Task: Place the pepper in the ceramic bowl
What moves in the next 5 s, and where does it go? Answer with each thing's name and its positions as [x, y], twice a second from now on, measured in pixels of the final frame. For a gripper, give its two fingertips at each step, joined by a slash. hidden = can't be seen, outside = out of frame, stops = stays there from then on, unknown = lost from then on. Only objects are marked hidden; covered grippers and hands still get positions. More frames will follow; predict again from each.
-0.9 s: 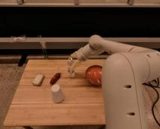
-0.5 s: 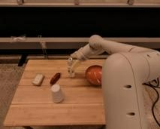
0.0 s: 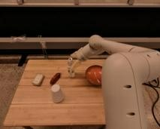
robot's right gripper: [70, 70]/[70, 57] [70, 70]/[70, 57] [70, 70]/[70, 57] [70, 71]/[69, 57] [64, 72]/[58, 56] [58, 73]/[48, 60] [58, 76]/[47, 65] [59, 79]/[48, 70] [60, 80]/[49, 72] [58, 80]/[53, 75] [54, 76]/[53, 76]

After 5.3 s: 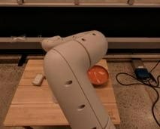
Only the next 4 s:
dark red pepper: [50, 75] [60, 69] [71, 63] [82, 57] [86, 62] [90, 68] [94, 73] [94, 74] [94, 75]
small white bottle: hidden hidden hidden [78, 63] [78, 62] [77, 61] [76, 60] stops
robot's right gripper: [52, 72]/[52, 72] [57, 64]/[56, 63] [74, 57]/[74, 56] [85, 57]/[85, 56] [85, 61]/[85, 60] [90, 66]/[89, 63] [98, 73]/[96, 62] [102, 75]/[99, 62] [102, 74]/[98, 61]

